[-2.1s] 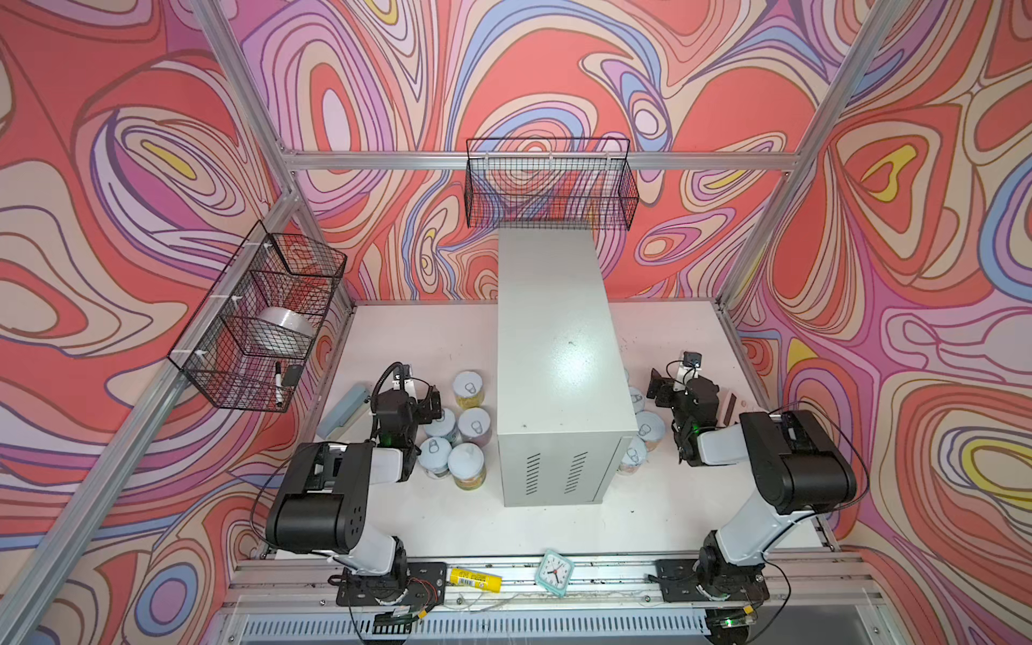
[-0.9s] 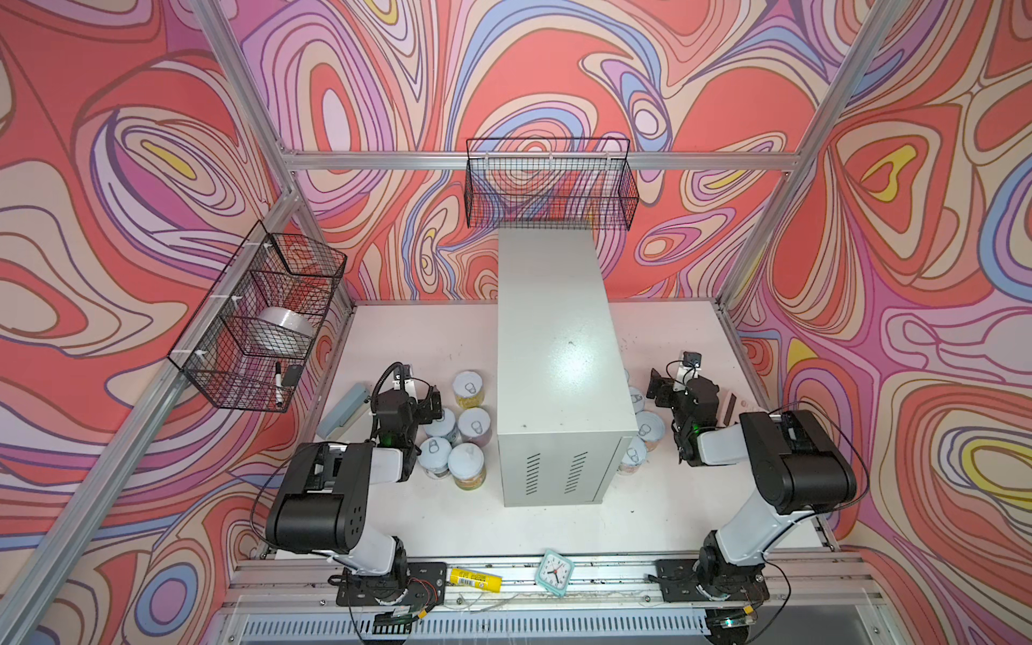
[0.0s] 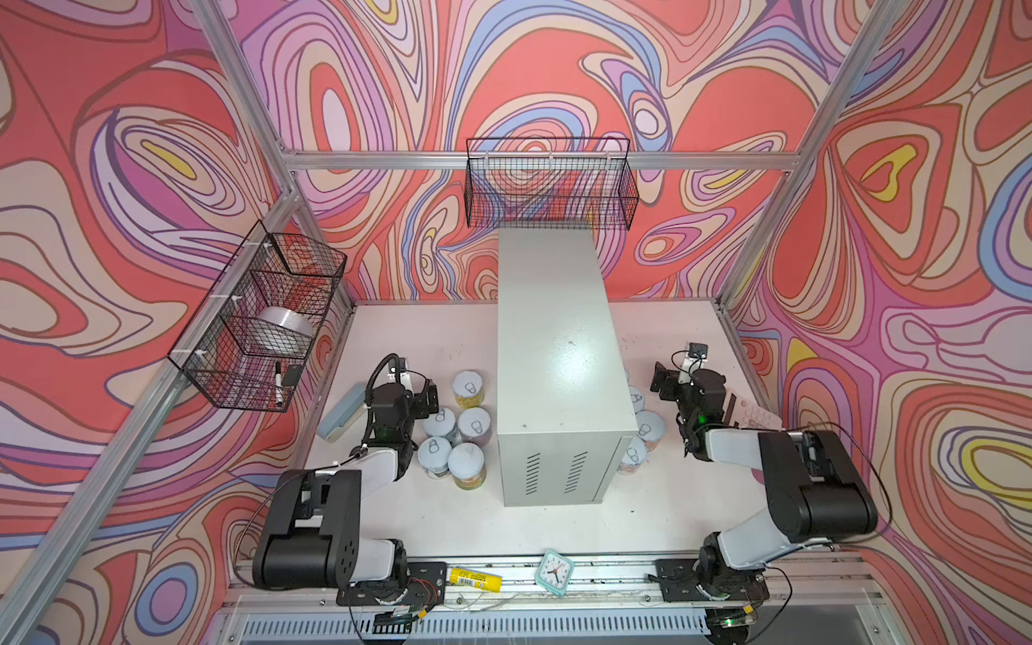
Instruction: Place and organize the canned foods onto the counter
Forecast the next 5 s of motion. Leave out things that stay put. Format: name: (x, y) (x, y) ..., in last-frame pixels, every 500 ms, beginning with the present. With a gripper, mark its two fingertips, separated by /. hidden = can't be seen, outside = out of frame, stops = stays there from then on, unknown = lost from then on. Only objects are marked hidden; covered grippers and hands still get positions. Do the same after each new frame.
robot's left gripper: (391, 384)/(431, 383) (399, 349)/(443, 343) (408, 407)/(455, 403) (433, 454)/(477, 454) (443, 461)/(486, 462) (449, 464)/(490, 463) (449, 469)/(487, 467) (453, 462)/(491, 460) (451, 467)/(486, 464) (450, 465)/(481, 461) (446, 458)/(479, 456)
robot's right gripper: (657, 364)/(693, 368) (687, 338)/(723, 358) (669, 376)/(705, 394) (661, 393)/(696, 411) (660, 397)/(694, 414) (658, 395)/(692, 412) (657, 397)/(690, 413) (656, 395)/(688, 411) stops

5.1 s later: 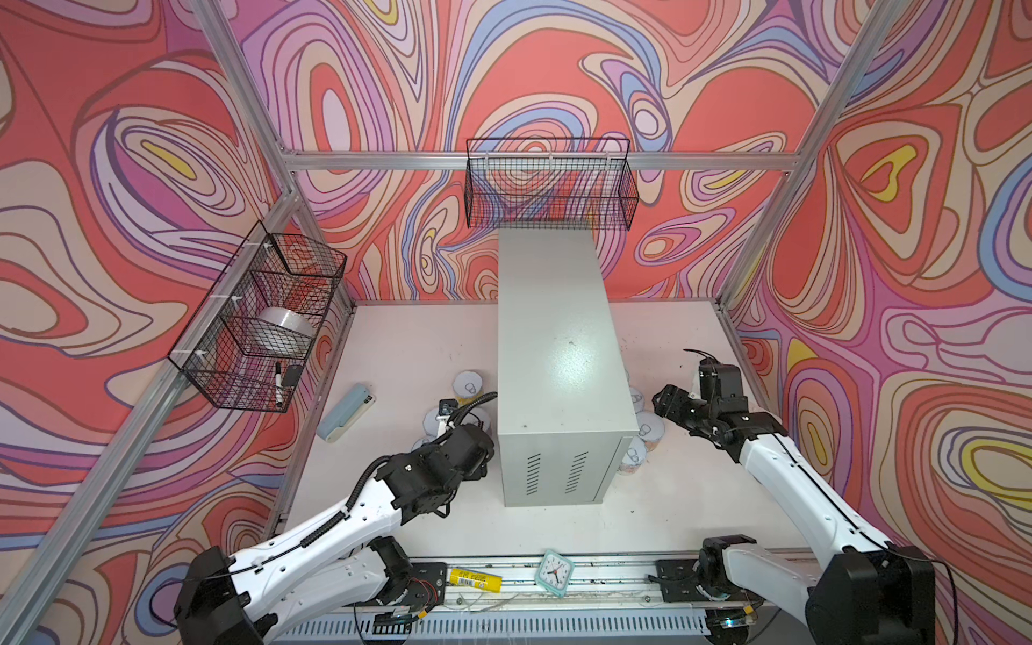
yellow-orange can with white lid: hidden hidden hidden hidden hidden (548, 302) (548, 302) (548, 300) (541, 279) (532, 253) (530, 237)
robot's left gripper: (445, 448)/(478, 446) (413, 381)/(455, 380) (485, 290)/(527, 299) (524, 295)/(562, 307) (534, 298)/(571, 310) (531, 281)/(580, 293) (528, 251)/(579, 263) (448, 266)/(501, 268) (452, 296)/(499, 295) (424, 309)/(469, 302) (427, 308)/(472, 302)
robot's right gripper: (654, 399)/(680, 412) (662, 364)/(689, 377) (683, 330)/(714, 343) (677, 289)/(706, 298) (646, 288)/(677, 292) (625, 297)/(658, 299) (595, 318)/(625, 312) (551, 321)/(577, 313) (538, 299)/(564, 293) (526, 271)/(549, 268) (526, 253)/(546, 252)

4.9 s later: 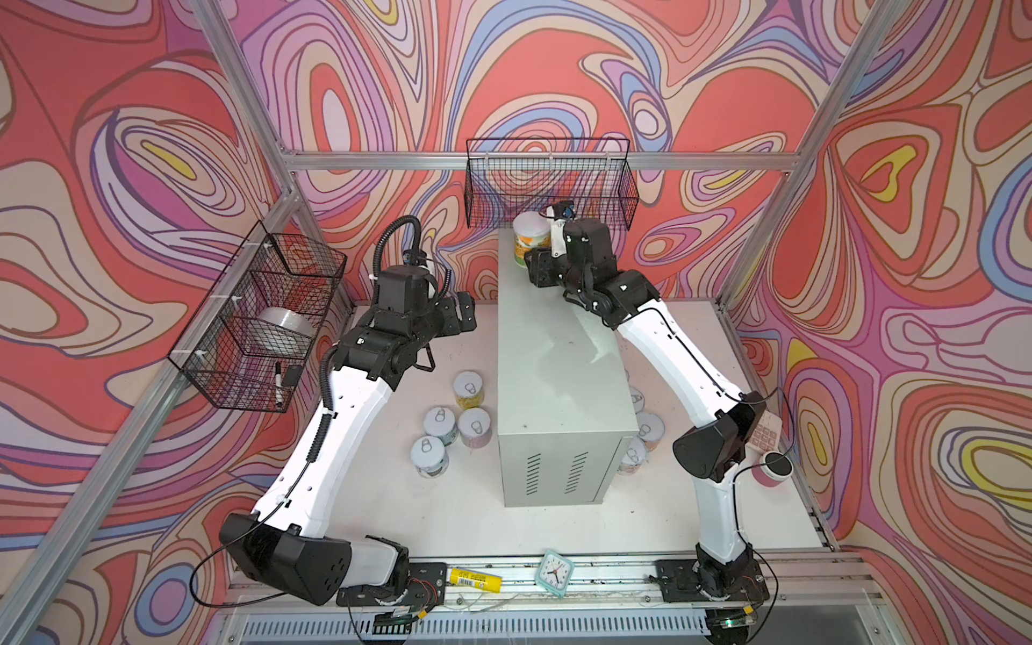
robot's left gripper: (427, 308)/(472, 302) (432, 307)/(476, 302) (437, 312)/(479, 307) (443, 289)/(485, 283) (456, 254)/(495, 247) (467, 240)/(505, 233) (470, 241)/(508, 235) (430, 273)/(477, 268) (412, 372)/(459, 366) (417, 417)/(461, 411) (433, 427)/(473, 421)
robot's right gripper: (526, 255)/(547, 253) (522, 247)/(541, 247) (520, 246)/(544, 245) (577, 229)/(607, 230) (587, 250)/(617, 251) (601, 257)/(632, 259) (604, 261)/(635, 262) (654, 320)/(688, 326) (651, 372)/(691, 378) (644, 420)/(683, 428) (631, 440)/(670, 449)

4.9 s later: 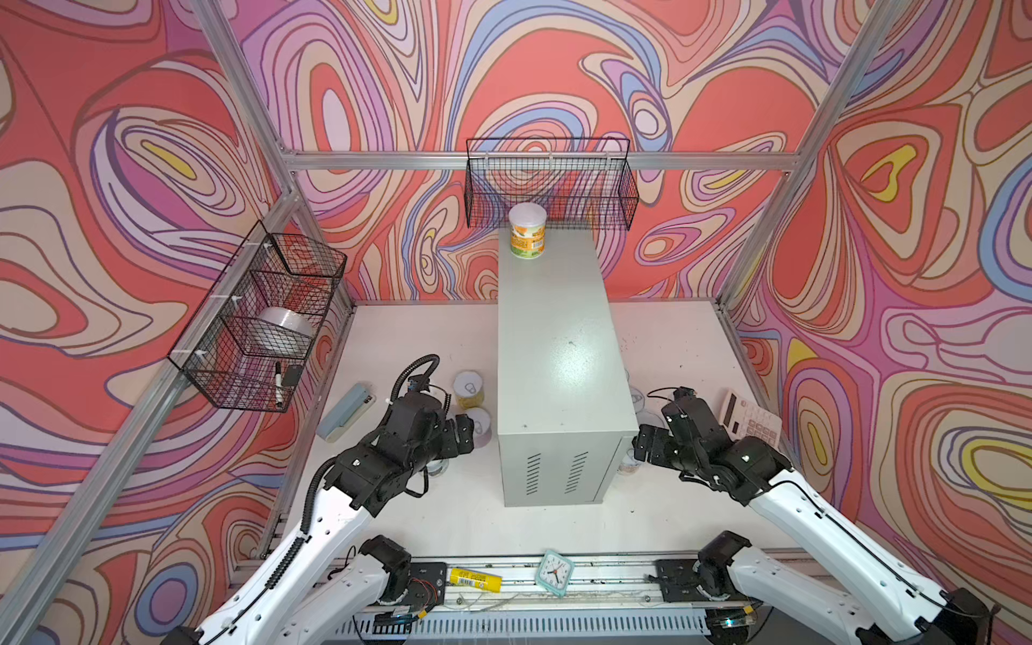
pink can with pull-tab lid: (632, 455) (632, 455) (632, 455) (632, 455) (632, 455) (632, 455) (639, 455) hidden hidden hidden (618, 321)
robot's left gripper: (430, 430)/(471, 424) (442, 426)/(481, 422) (443, 426)/(482, 422) (445, 424)/(483, 420) (449, 421)/(487, 416) (450, 420)/(488, 416) (443, 408)/(483, 406) (438, 405)/(480, 403) (434, 403)/(475, 399) (432, 393)/(473, 389) (432, 391)/(474, 387)
robot's right gripper: (634, 439)/(673, 448) (619, 441)/(655, 450) (615, 448)/(650, 455) (610, 448)/(645, 455) (609, 448)/(642, 454) (610, 449)/(640, 454) (622, 451)/(653, 457) (642, 434)/(675, 441) (654, 389)/(690, 394) (645, 323)/(683, 325) (602, 315)/(638, 311)

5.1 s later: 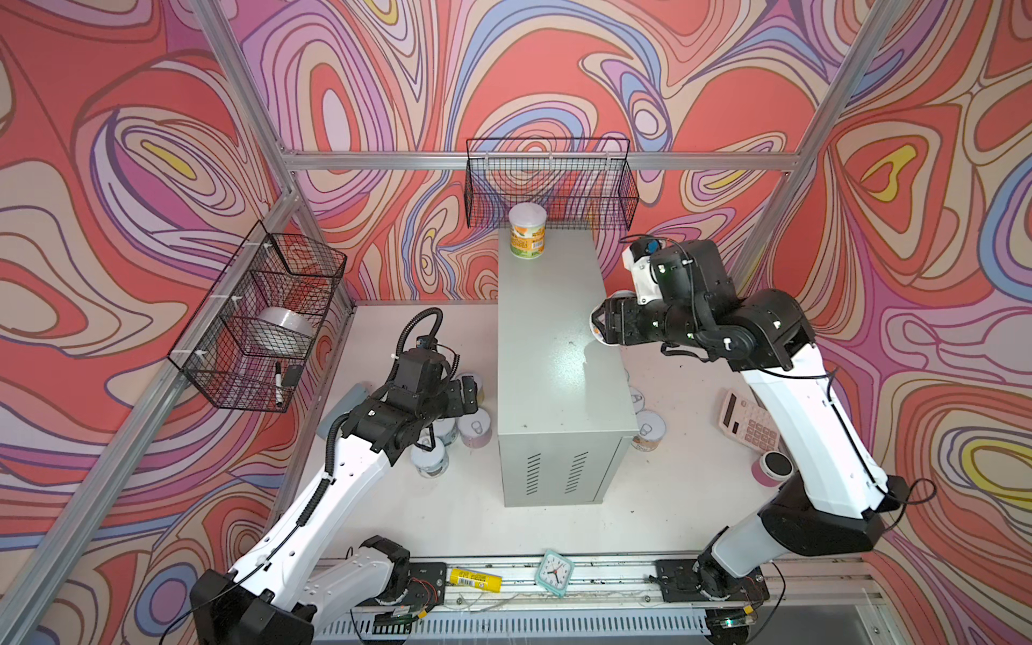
pink can with pull-tab lid: (609, 322) (586, 318) (583, 314) (585, 313) (585, 313) (584, 305) (580, 282) (573, 253) (569, 242) stops
robot's left gripper: (433, 391)/(474, 387) (437, 389)/(478, 385) (438, 386)/(480, 382) (436, 383)/(479, 379) (439, 371)/(482, 369) stops
robot's right gripper: (594, 318)/(629, 314) (571, 313)/(606, 308) (561, 306)/(603, 299) (578, 296)/(620, 289) (580, 342)/(616, 331) (567, 324)/(601, 315) (574, 290)/(601, 286) (565, 271)/(589, 270) (563, 253)/(585, 253) (561, 242)/(582, 243) (571, 250)/(595, 252)

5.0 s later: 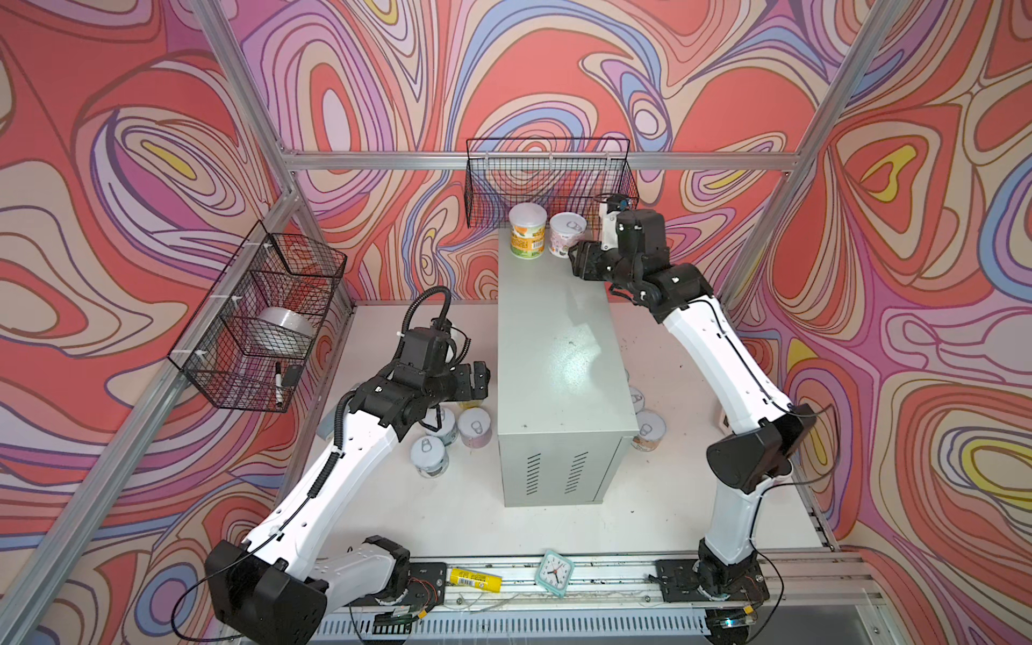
robot's left gripper: (446, 376)/(488, 374) (441, 388)/(482, 385) (431, 397)/(473, 393) (441, 409)/(482, 405) (449, 405)/(489, 402) (449, 405)/(489, 402) (453, 401)/(493, 398) stops
robot's right gripper: (571, 250)/(595, 252) (627, 288)/(660, 291) (645, 355)/(681, 364) (643, 398)/(679, 408) (642, 405)/(679, 415) (640, 421)/(678, 431) (637, 431)/(673, 440) (632, 429)/(667, 438) (631, 429)/(664, 438) (632, 425)/(660, 432) (643, 422)/(671, 431)

